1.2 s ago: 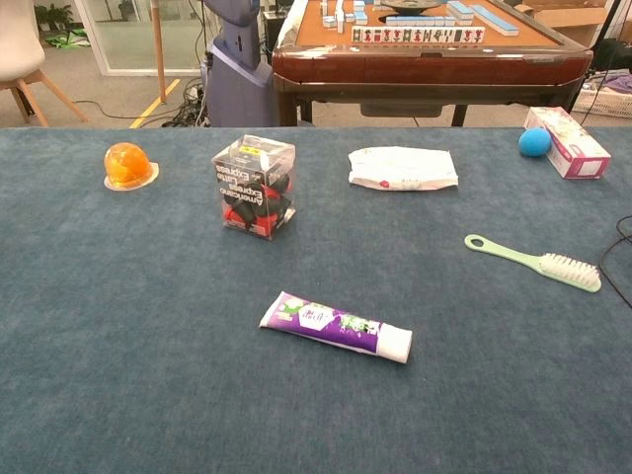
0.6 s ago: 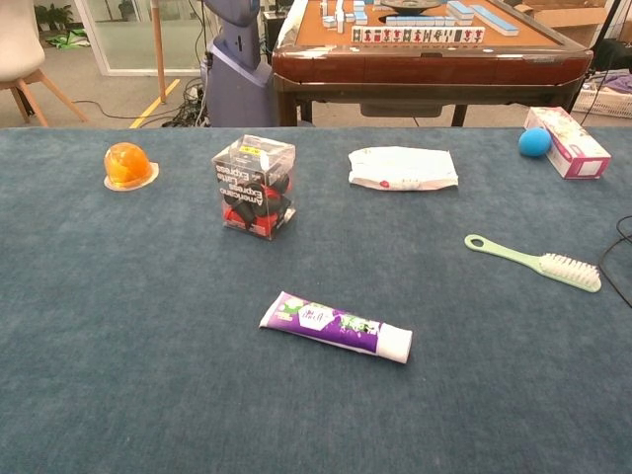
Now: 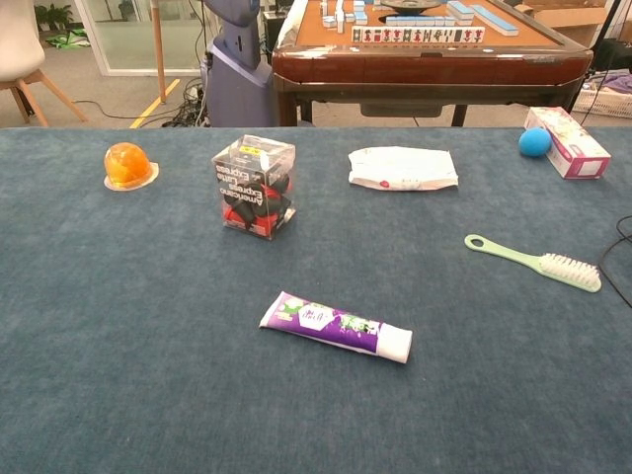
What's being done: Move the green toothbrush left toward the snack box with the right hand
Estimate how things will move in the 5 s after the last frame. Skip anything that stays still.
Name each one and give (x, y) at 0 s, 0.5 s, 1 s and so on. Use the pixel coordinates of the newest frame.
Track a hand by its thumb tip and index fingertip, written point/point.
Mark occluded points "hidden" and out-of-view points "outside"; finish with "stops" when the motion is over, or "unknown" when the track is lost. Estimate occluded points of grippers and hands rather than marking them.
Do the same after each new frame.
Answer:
light green brush with white bristles: (534, 263) (534, 263) (534, 263) (531, 262) (509, 254) (473, 244) (437, 235) (398, 227) (382, 225) stops
five-fingered robot hand: outside (630, 250)/(603, 156) (617, 272)/(561, 179) (596, 278)/(539, 190) (568, 270)/(513, 191) (529, 258)/(478, 182) (490, 244)/(443, 174) (448, 236)/(404, 169) (445, 235)/(400, 157) outside outside

